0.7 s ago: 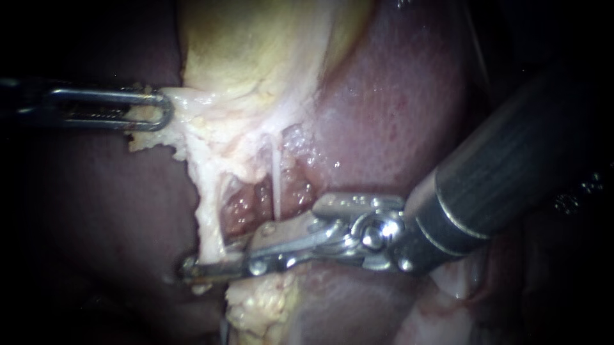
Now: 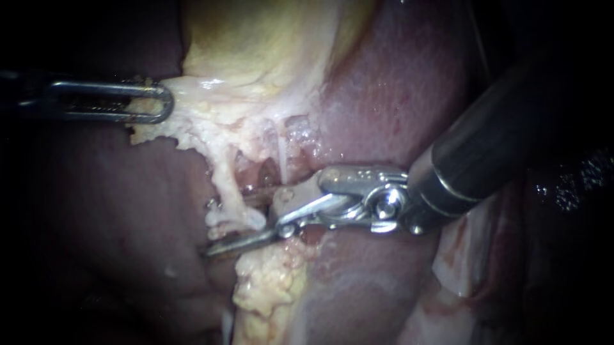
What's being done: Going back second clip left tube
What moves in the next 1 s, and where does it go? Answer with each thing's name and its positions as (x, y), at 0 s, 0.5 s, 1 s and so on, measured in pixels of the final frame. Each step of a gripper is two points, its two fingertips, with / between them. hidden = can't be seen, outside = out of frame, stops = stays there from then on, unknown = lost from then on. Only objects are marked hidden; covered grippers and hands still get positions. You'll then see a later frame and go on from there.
right gripper: (209, 204)/(204, 253) (252, 194)/(250, 247) (328, 174)/(330, 237)

